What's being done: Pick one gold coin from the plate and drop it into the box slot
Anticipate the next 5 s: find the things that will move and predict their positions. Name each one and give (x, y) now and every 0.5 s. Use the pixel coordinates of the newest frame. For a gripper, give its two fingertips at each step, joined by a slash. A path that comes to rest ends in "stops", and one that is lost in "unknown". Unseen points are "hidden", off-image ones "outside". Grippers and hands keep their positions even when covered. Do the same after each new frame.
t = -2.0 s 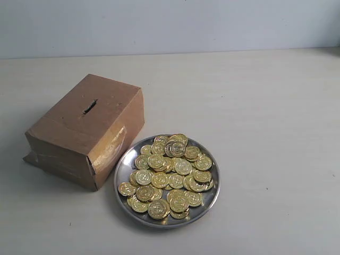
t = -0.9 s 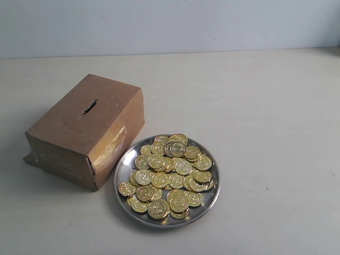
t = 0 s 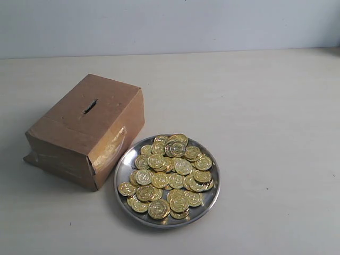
robot's right gripper: outside outside outside (337, 85)/(337, 85) (206, 151)/(206, 151) (178, 152)/(178, 152) (164, 164)/(167, 157) (137, 173)/(146, 149) (143, 163)/(155, 141) (145, 166)/(157, 144) (148, 168)/(161, 147)

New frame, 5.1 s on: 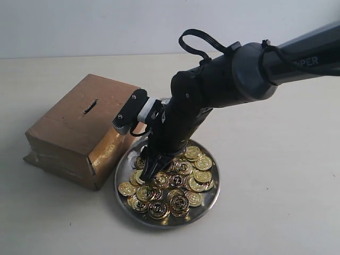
gold coin: (144, 177) (144, 177) (144, 177) (144, 177) (144, 177) (144, 178) (145, 179) (145, 180) (158, 187) (172, 193) (160, 176)
robot's right gripper: (149, 169)/(161, 147) (152, 174)/(164, 152) (152, 173)/(163, 151) (150, 170)/(161, 148) (150, 170)/(161, 148) (148, 169)/(160, 148) (149, 169)/(159, 150) (150, 168)/(159, 152) (152, 174)/(159, 155) (167, 200)/(166, 174) (142, 158)/(146, 133)

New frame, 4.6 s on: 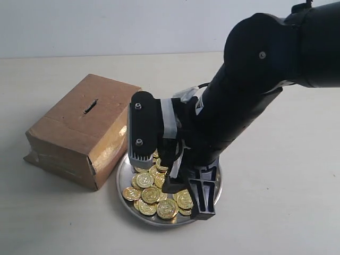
gold coin: (171, 188) (158, 173) (145, 158) (141, 151) (138, 141) (135, 131) (134, 129) (133, 127) (133, 125) (133, 124) (134, 120)
robot's left gripper: outside outside outside outside (102, 124)/(116, 109) (133, 126)/(148, 113) (134, 125)/(148, 112) (137, 121)/(145, 115) (143, 117)/(143, 117) stops
robot's right gripper: (168, 195)/(166, 168) (140, 156)/(144, 131) (138, 157)/(143, 133) (138, 157)/(143, 133) (132, 137)/(139, 113) (131, 133)/(138, 109) (130, 130)/(138, 107) (129, 129)/(137, 106) (128, 128)/(137, 105) (127, 132)/(138, 101) (127, 132)/(138, 102)

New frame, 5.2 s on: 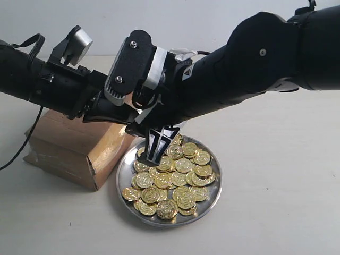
gold coin: (135, 118) (109, 104) (92, 97) (85, 97) (85, 101) (87, 105) hidden hidden hidden hidden hidden
robot's left gripper: (139, 119)/(140, 119) (114, 104)/(114, 104) (89, 97)/(90, 97) (85, 97)/(86, 97) (85, 99)/(86, 99) (87, 106)/(88, 106) (79, 103)/(95, 108) (75, 66)/(78, 67) outside outside outside
robot's right gripper: (129, 133)/(141, 104) (140, 146)/(153, 123) (155, 149)/(155, 149) (155, 149)/(155, 149) (155, 149)/(156, 149) (156, 150)/(156, 149) (156, 150)/(156, 149) (141, 113)/(141, 113) (128, 56)/(128, 56) (128, 46)/(128, 46) outside

